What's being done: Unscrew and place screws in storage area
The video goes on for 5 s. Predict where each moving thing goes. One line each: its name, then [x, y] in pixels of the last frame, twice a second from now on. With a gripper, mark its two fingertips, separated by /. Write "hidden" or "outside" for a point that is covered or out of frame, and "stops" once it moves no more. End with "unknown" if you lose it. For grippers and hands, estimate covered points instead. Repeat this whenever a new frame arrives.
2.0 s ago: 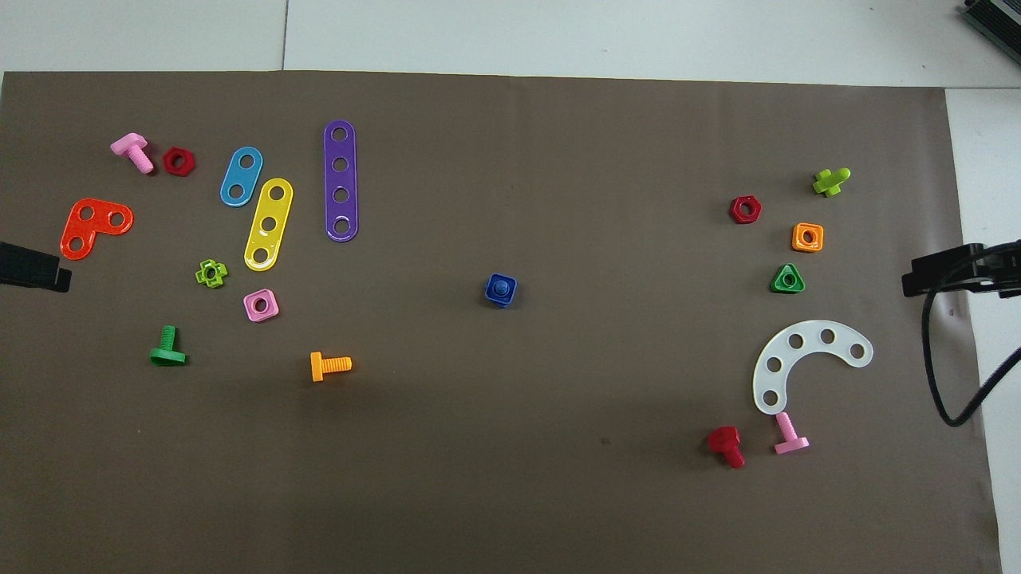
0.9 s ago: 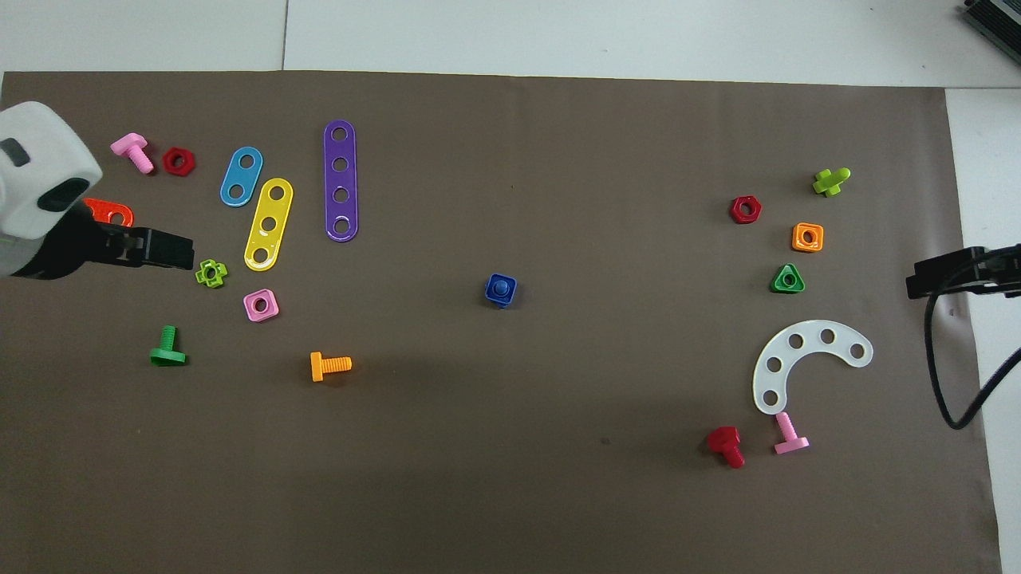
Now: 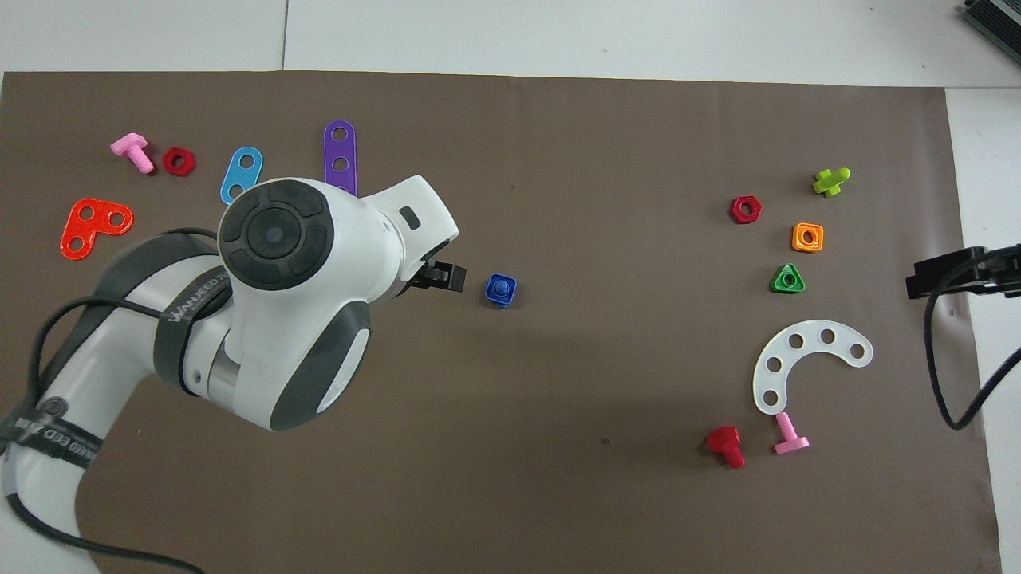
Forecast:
blue square nut: [501, 289] [501, 289] hidden hidden hidden hidden hidden hidden [348, 262] [330, 267] [316, 275]
robot's left gripper: [446, 272]/[379, 259] [507, 282]/[448, 267] [529, 283]/[475, 269] [524, 294]/[475, 281] [520, 295]/[479, 284] [510, 291]/[484, 284] [513, 285]/[486, 278] [483, 274]/[454, 268] [366, 272]/[338, 268] [316, 275]/[289, 271] [327, 278]/[293, 273]
robot's right gripper: [1006, 286]/[916, 287] [1006, 286]/[915, 287] [1005, 287]/[914, 288] [1004, 287]/[914, 288] [1002, 288]/[912, 290] [1002, 289]/[912, 290] [999, 291]/[910, 292] [1003, 291]/[914, 292] [1010, 287]/[920, 287] [881, 253]/[796, 260] [651, 245]/[579, 245]

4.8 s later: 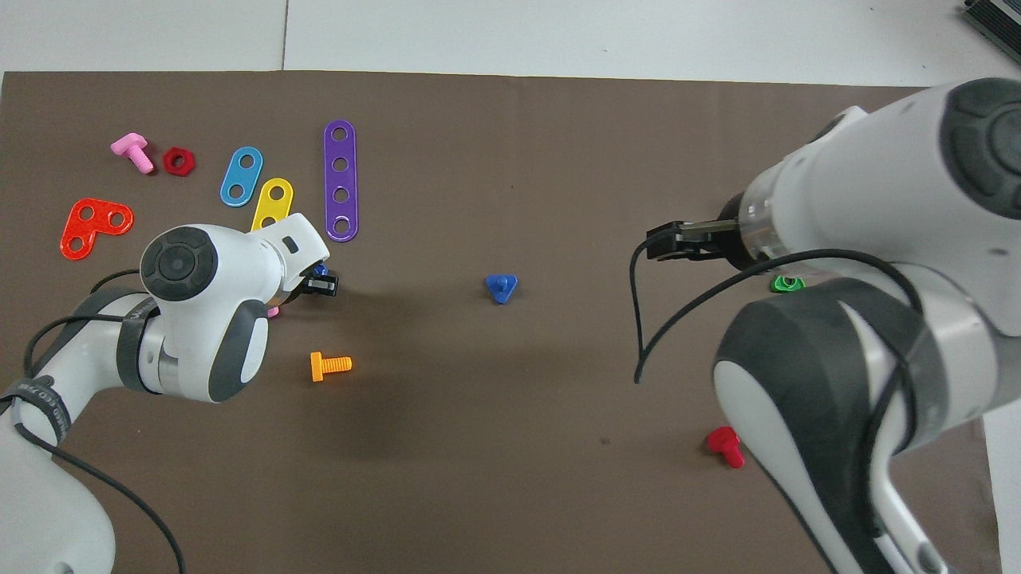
robot's left gripper: [323, 279]/[296, 275] [328, 267]/[270, 258] [225, 247]/[155, 239] [93, 231]/[0, 219] [74, 229]/outside [61, 246]/outside [60, 248]/outside stops
robot's right gripper: [740, 249]/[662, 250] [563, 256]/[498, 257] [531, 267]/[474, 270] [532, 284]/[478, 290] [529, 281]/[488, 287] [524, 276]/[491, 282] [522, 276]/[493, 281] [520, 277]/[495, 281] [513, 281]/[488, 287] [508, 282]/[497, 284] [514, 275]/[503, 277]

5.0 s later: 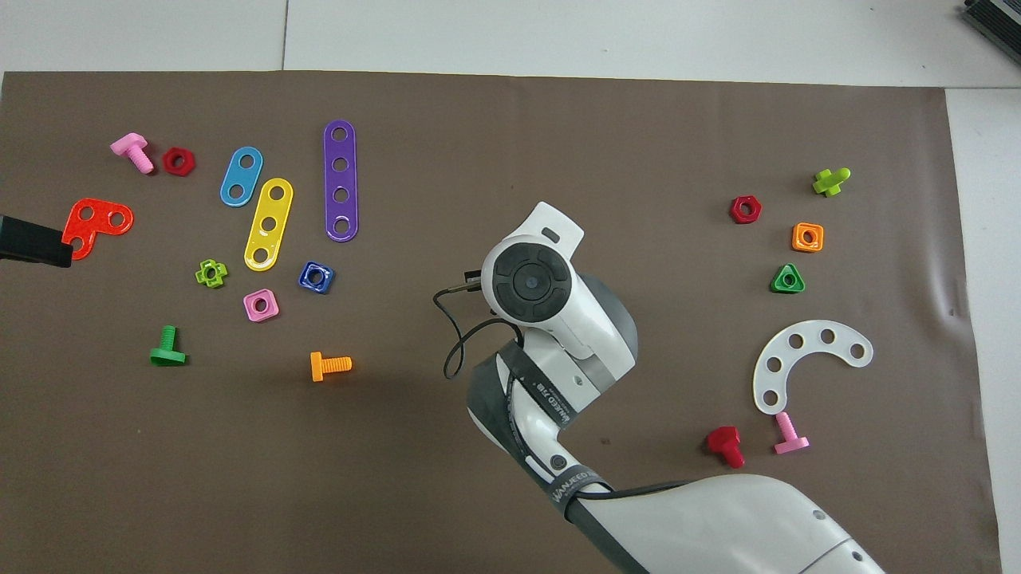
blue triangular-head screw: hidden [600, 260] [716, 239] [729, 265] [737, 286] stops
robot's right gripper: [514, 275]/[503, 277] [591, 244]/[578, 244] [722, 226]/[709, 226] [742, 260]/[730, 260] [750, 279]/[739, 279] [755, 283]/[726, 285] [804, 250]/[748, 253] [909, 242]/[836, 238] [1006, 280]/[916, 275] stops

